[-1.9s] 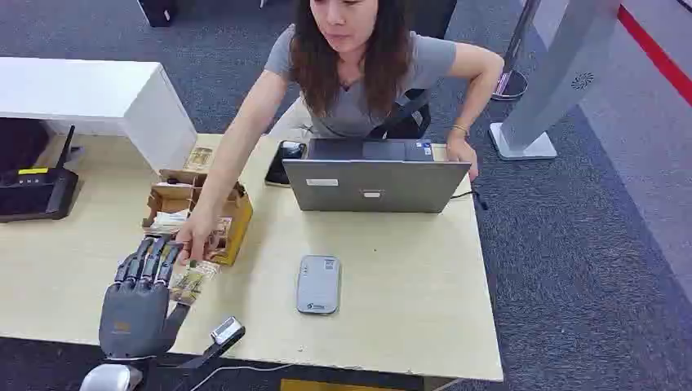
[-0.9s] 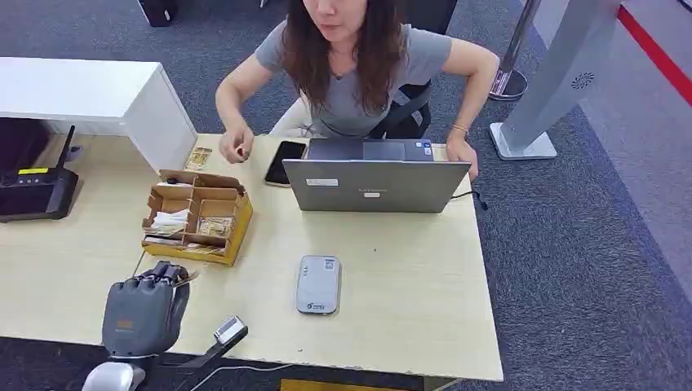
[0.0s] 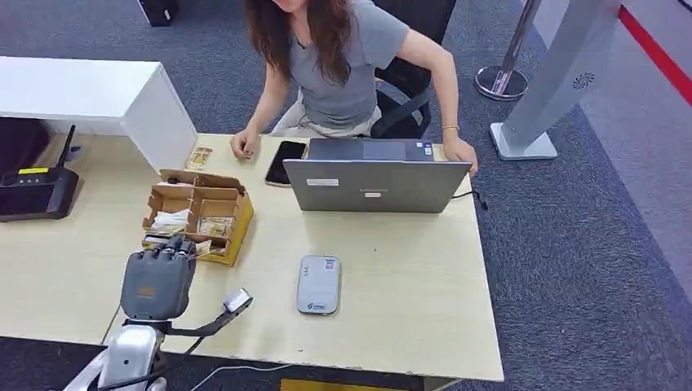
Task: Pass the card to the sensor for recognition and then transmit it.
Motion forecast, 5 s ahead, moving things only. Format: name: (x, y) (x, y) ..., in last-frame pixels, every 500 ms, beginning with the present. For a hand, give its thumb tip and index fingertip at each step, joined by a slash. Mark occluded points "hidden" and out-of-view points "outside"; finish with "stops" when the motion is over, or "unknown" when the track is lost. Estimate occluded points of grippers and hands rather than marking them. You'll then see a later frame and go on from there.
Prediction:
beige patterned card: (195, 249) (224, 251) (242, 258) (253, 258) (269, 261) (276, 265) (282, 268) (288, 269) (300, 274) (312, 282) (321, 291)
robot hand: (191, 256)/(189, 245) (220, 257)/(221, 246) (237, 265)/(240, 255) (247, 265)/(252, 255) (263, 268)/(269, 257) (269, 271)/(276, 260) (276, 273)/(283, 262) (282, 274)/(288, 264) (295, 280)/(302, 270) (308, 288)/(316, 280) (317, 296)/(325, 288)

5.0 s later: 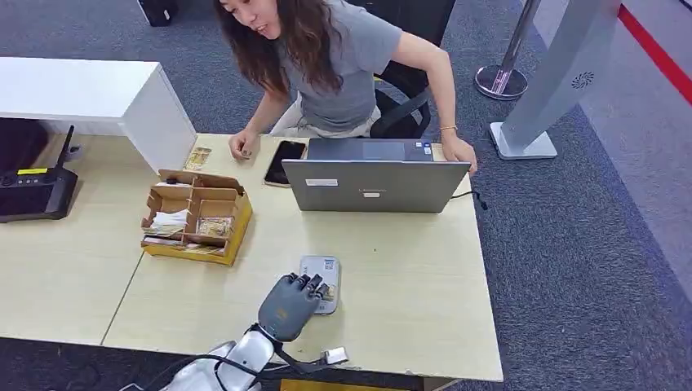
beige patterned card: (321, 291) (320, 289) (298, 262) (271, 183) (248, 171) (206, 163) (215, 140) (223, 154) (221, 159) stops
robot hand: (317, 296)/(325, 288) (315, 295)/(323, 286) (295, 268)/(302, 258) (266, 193)/(274, 181) (240, 185)/(248, 171) (195, 183)/(195, 155) (176, 182)/(171, 138) (163, 200)/(155, 151) (170, 230)/(164, 178) (181, 260)/(179, 207) (182, 278)/(181, 223)
human hand on the left: (245, 153)/(238, 157) (245, 153)/(238, 157) (248, 153)/(240, 158) (236, 138)/(232, 148) (248, 152)/(231, 159) (203, 151)/(189, 152) (216, 131)/(203, 131) (229, 144)/(217, 142) (230, 149)/(217, 148) (229, 151)/(213, 150) (235, 148)/(221, 149)

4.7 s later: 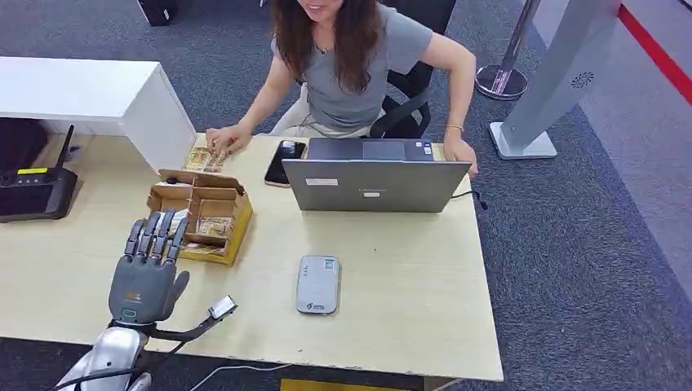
robot hand: (185, 272)/(185, 218) (181, 282)/(178, 227) (176, 290)/(171, 233) (169, 289)/(166, 231) (171, 288)/(172, 232) (169, 295)/(170, 239) (167, 284)/(166, 228) (177, 277)/(177, 221) (189, 271)/(190, 215) stops
human hand on the left: (228, 151)/(212, 151) (240, 146)/(228, 148) (250, 142)/(240, 146) stops

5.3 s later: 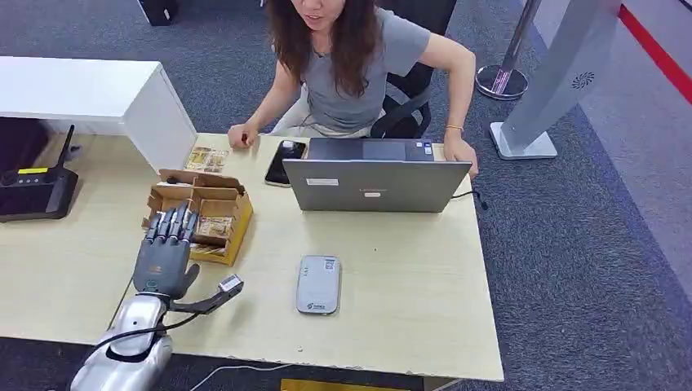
yellow patterned card: (201, 249) (201, 249) (200, 249) (200, 248) (197, 242) (191, 215) (189, 195) (170, 175) (183, 148) (230, 137) (252, 163)
robot hand: (197, 265)/(196, 214) (198, 260)/(198, 223) (199, 256)/(200, 232) (200, 253)/(202, 239) (198, 246)/(199, 233) (194, 220)/(194, 207) (191, 202)/(190, 190) (170, 188)/(169, 174) (161, 188)/(161, 149) (159, 190)/(157, 133) (166, 198)/(161, 148)
human hand on the left: (250, 142)/(240, 146) (249, 155)/(237, 158) (247, 168)/(233, 170) (245, 177)/(227, 178) (240, 175)/(214, 169) (235, 178)/(211, 178) (205, 179)/(190, 179) (181, 165)/(169, 167) (192, 141)/(178, 142) (235, 131)/(220, 130) (256, 149)/(244, 149)

